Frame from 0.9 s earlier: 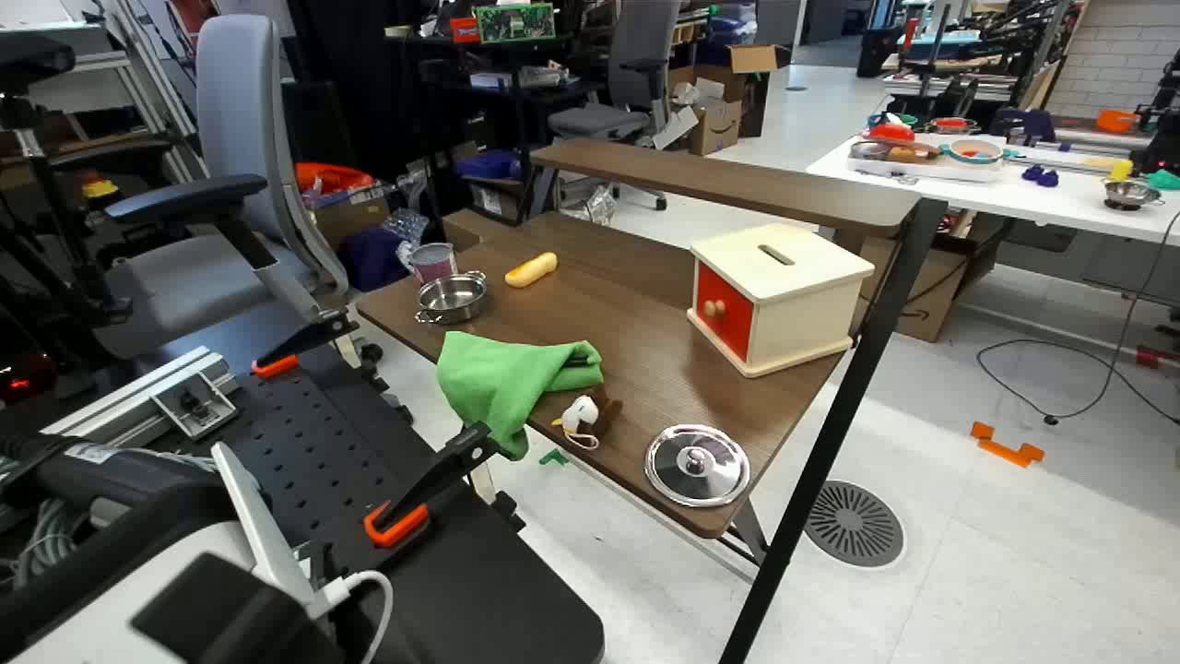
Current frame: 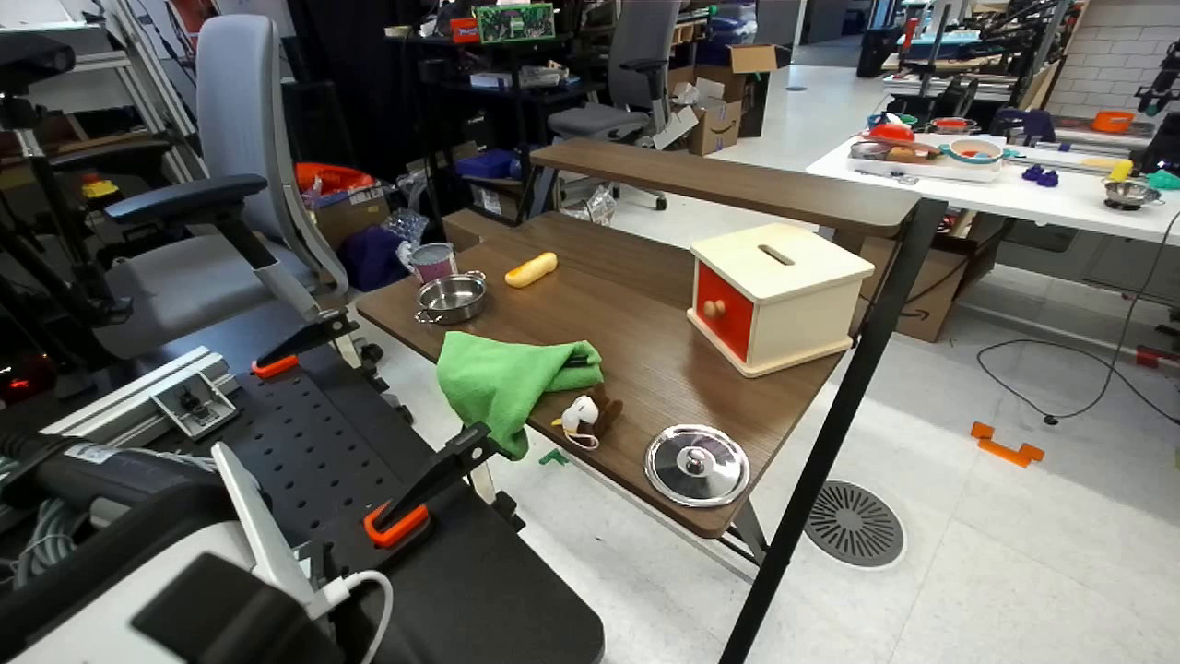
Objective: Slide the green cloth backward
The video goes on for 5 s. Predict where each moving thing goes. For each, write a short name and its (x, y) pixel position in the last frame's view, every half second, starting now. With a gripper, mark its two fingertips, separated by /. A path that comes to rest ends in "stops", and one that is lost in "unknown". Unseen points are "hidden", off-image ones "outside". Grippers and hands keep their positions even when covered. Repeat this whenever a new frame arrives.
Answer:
gripper: outside outside (346, 82)/(302, 84) (437, 219)/(393, 197) (468, 325)/(431, 289) (480, 348)/(446, 310) (491, 344)/(456, 306) (525, 346)/(486, 312) (524, 367)/(483, 335) (525, 374)/(481, 345) (536, 387)/(491, 359)

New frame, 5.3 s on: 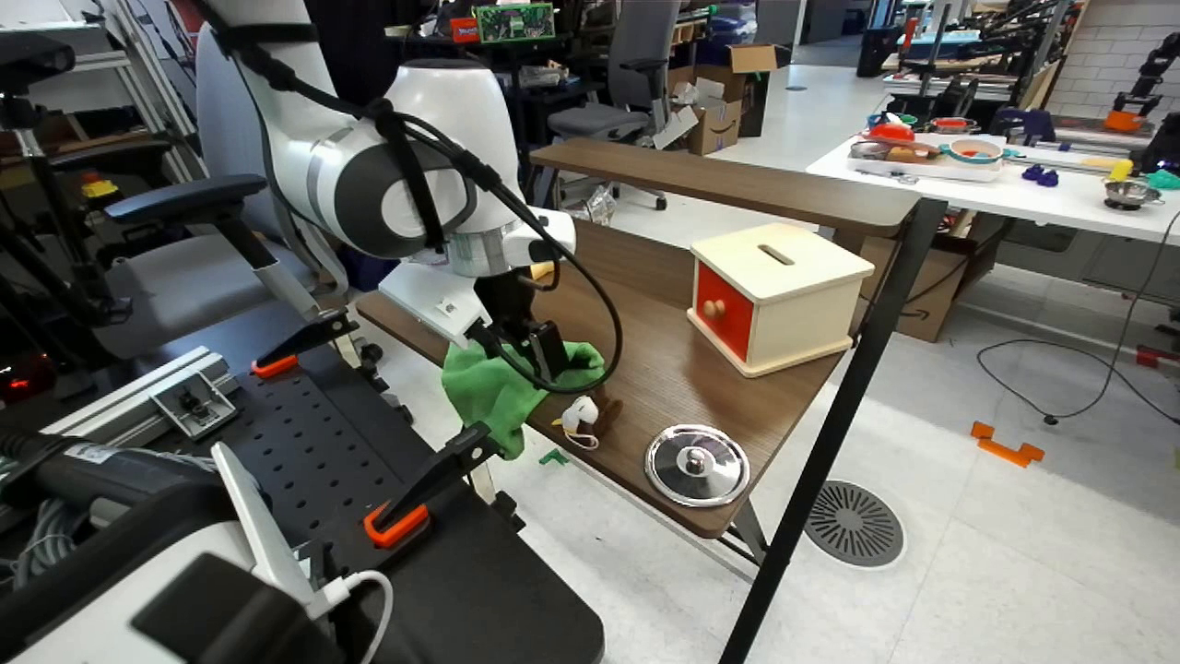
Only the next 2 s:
green cloth: (513, 386) (543, 360) (567, 336) (584, 313) (594, 299)
gripper: (543, 388)/(497, 361) (574, 379)/(528, 354) (607, 343)/(562, 325) (620, 317)/(578, 302) (623, 303)/(582, 289)

